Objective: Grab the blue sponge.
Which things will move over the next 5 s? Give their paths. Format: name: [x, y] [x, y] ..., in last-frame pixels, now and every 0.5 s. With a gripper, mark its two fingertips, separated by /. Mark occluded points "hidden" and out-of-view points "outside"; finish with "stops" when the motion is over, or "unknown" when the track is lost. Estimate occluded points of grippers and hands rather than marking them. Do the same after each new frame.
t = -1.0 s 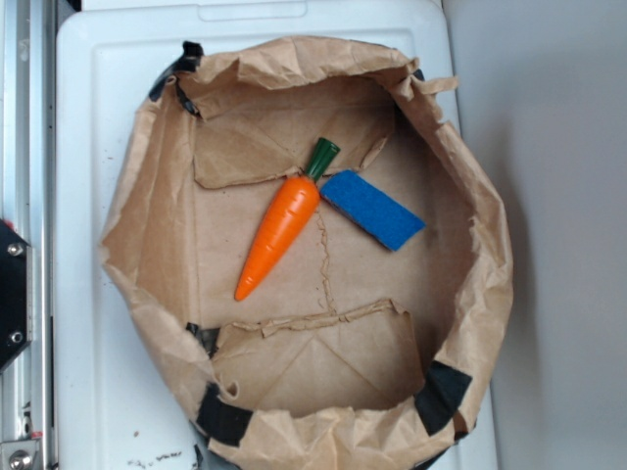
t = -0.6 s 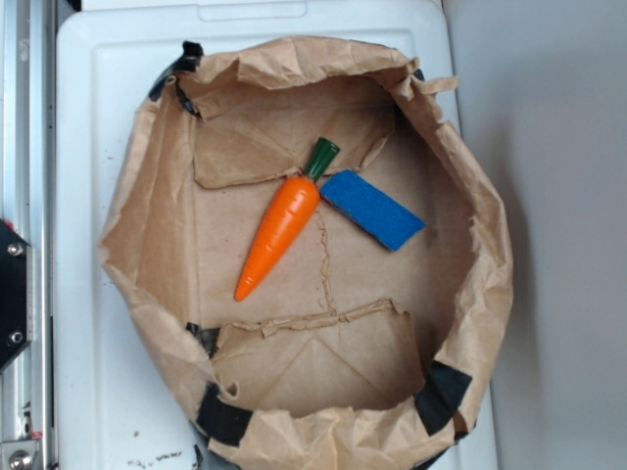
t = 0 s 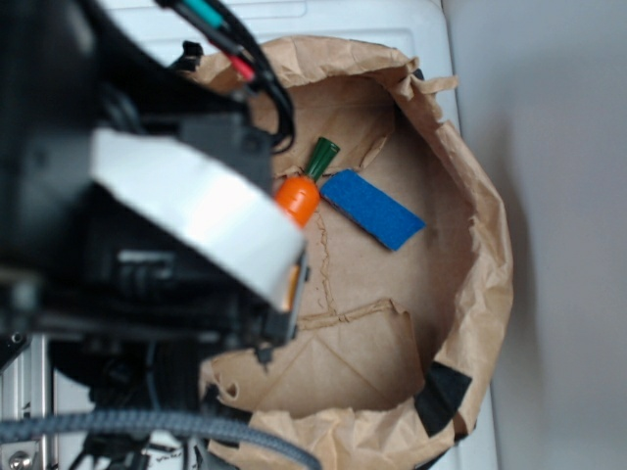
robot's right gripper: [198, 232]/[164, 377] [198, 234]/[164, 379] [271, 218]/[227, 347] [330, 181]/[296, 281] [380, 216]/[345, 303] [399, 212]/[369, 299] [368, 198]/[333, 286] [323, 175]/[279, 268] [374, 151]/[347, 238] [396, 163]/[372, 243] [396, 187]/[379, 246]

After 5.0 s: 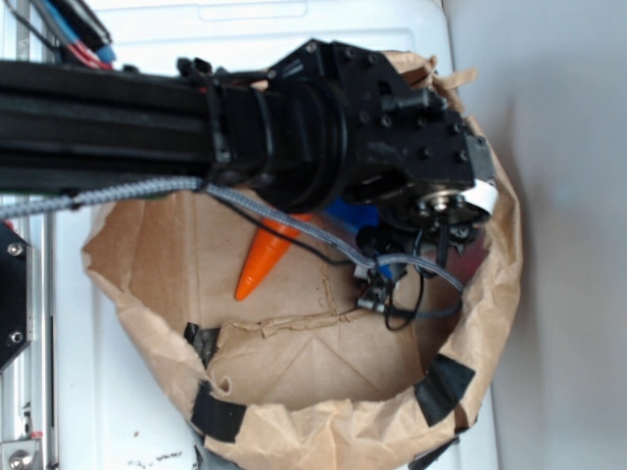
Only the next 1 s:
blue sponge: [368, 221] [367, 251] [349, 271]
robot's right gripper: [396, 187]/[379, 246] [408, 227]/[384, 296] [386, 247]/[357, 321]

